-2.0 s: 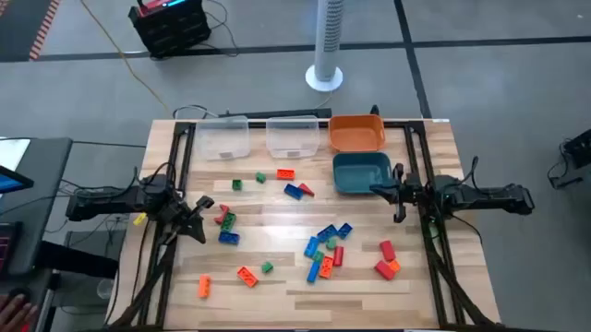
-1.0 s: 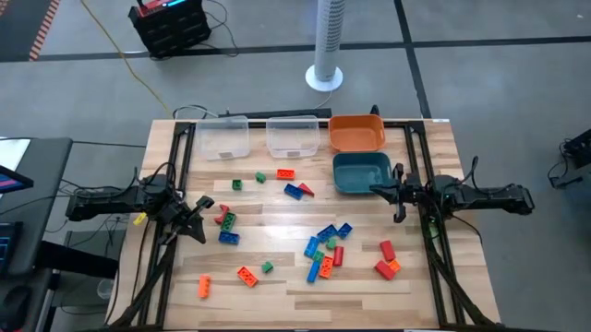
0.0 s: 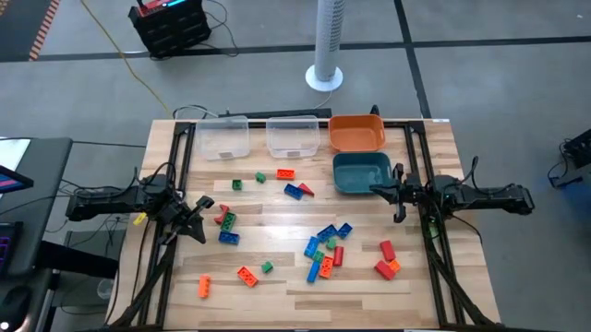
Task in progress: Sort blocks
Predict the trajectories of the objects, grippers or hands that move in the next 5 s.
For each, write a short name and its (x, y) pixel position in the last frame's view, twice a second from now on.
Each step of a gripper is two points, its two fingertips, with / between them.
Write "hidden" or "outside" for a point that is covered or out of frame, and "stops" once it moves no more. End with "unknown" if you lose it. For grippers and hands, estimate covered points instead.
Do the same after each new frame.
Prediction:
robot's left gripper: (205, 243)/(205, 243) (205, 243)/(205, 243) (205, 243)/(205, 243) (205, 243)/(205, 243) (205, 243)/(205, 243) (206, 241)/(206, 241) (213, 200)/(213, 200) (221, 181)/(221, 181) (229, 172)/(229, 172) (239, 177)/(239, 177) (236, 182)/(237, 189)

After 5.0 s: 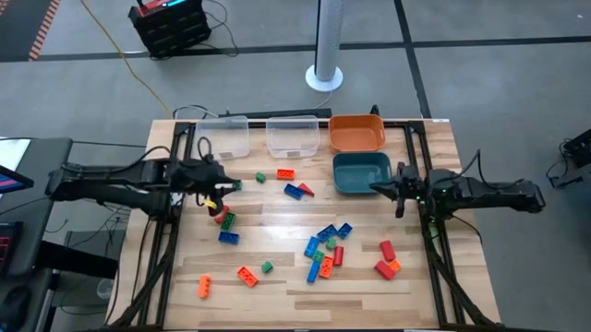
robot's left gripper: (236, 182)/(237, 189) (238, 185)/(240, 192) (222, 193)/(225, 201) (217, 205)/(223, 214) (237, 186)/(240, 196) (240, 177)/(241, 187) (240, 176)/(240, 190) (237, 176)/(238, 191) (237, 183)/(237, 190) (237, 153)/(238, 160) (217, 134)/(221, 139)
robot's right gripper: (369, 186)/(369, 186) (364, 180)/(364, 179) (363, 173)/(366, 167) (361, 173)/(366, 162) (356, 173)/(361, 162) (352, 179)/(355, 167) (349, 180)/(353, 168) (346, 184)/(349, 172) stops

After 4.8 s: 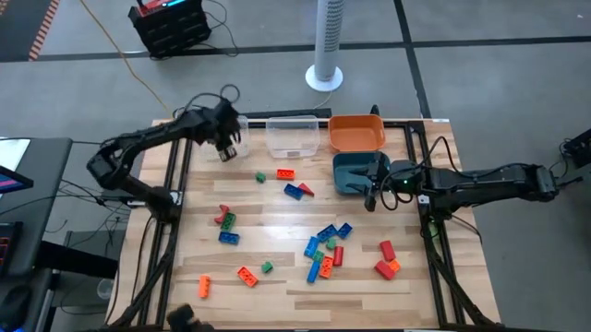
small green block: (260, 177) (260, 177) hidden hidden hidden hidden hidden hidden hidden hidden (213, 139)
robot's left gripper: (223, 135)/(226, 141) (215, 140)/(220, 148) (235, 135)/(238, 151) (264, 164)/(261, 180) (263, 174)/(259, 188) (259, 172)/(258, 176) (222, 136)/(224, 140) (211, 136)/(215, 144) (225, 135)/(230, 149) (258, 164)/(258, 179) (288, 181)/(286, 194)

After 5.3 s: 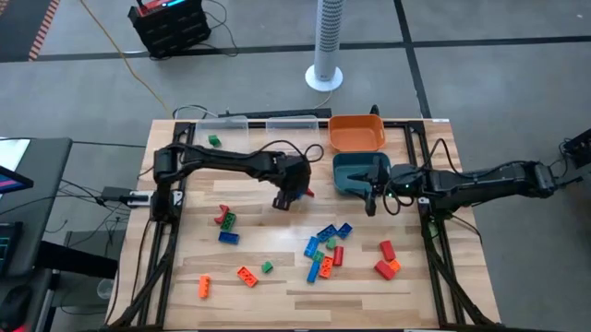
blue rectangular block: (294, 192) hidden hidden hidden hidden (288, 140) stops
robot's left gripper: (298, 183)/(295, 195) (294, 189)/(291, 198) (295, 163)/(294, 171) (292, 130)/(293, 136) (288, 135)/(289, 147) (304, 152)/(300, 167) (311, 179)/(304, 192) (305, 186)/(301, 193) (308, 179)/(306, 184) (323, 179)/(321, 184) (333, 178)/(331, 184)

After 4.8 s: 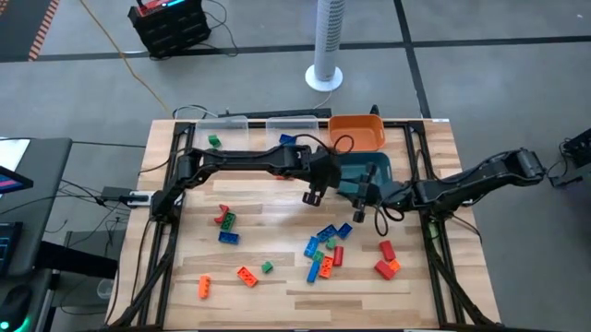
robot's left gripper: (331, 177)/(330, 183) (335, 180)/(333, 186) (326, 168)/(323, 182) (307, 173)/(305, 186) (272, 175)/(274, 189) (249, 189)/(250, 202) (217, 197)/(224, 208) (216, 206)/(223, 215) (217, 190)/(224, 201) (218, 199)/(226, 208) (223, 200)/(224, 202)
robot's right gripper: (337, 191)/(340, 180) (338, 186)/(339, 183) (341, 183)/(341, 183) (356, 173)/(356, 172) (355, 176)/(356, 174) (350, 180)/(355, 169) (341, 189)/(346, 176) stops

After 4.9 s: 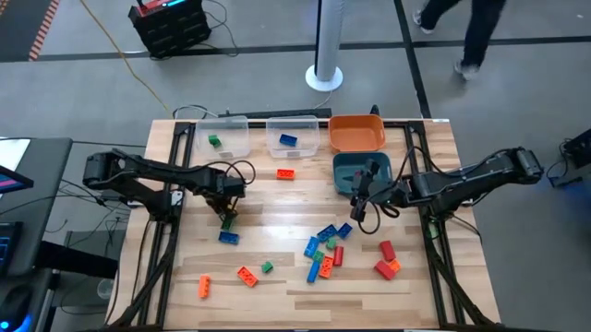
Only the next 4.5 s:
red arch block: hidden hidden (289, 172) (320, 172) (346, 174) (353, 177) (350, 180) stops
robot's left gripper: (219, 201)/(223, 205) (252, 189)/(252, 190) (290, 174)/(290, 175) (325, 168)/(326, 169) (348, 177)/(349, 177) (345, 169)/(349, 174) (326, 146)/(327, 157) (299, 153)/(299, 163) (273, 152)/(275, 163) (270, 152)/(272, 162)
robot's right gripper: (339, 192)/(343, 179) (332, 173)/(336, 159) (326, 150)/(329, 144) (359, 160)/(365, 153) (374, 157)/(381, 151) (373, 167)/(378, 160) (374, 209)/(384, 203) (375, 239)/(389, 234) (380, 247)/(394, 244) (378, 249)/(384, 247)

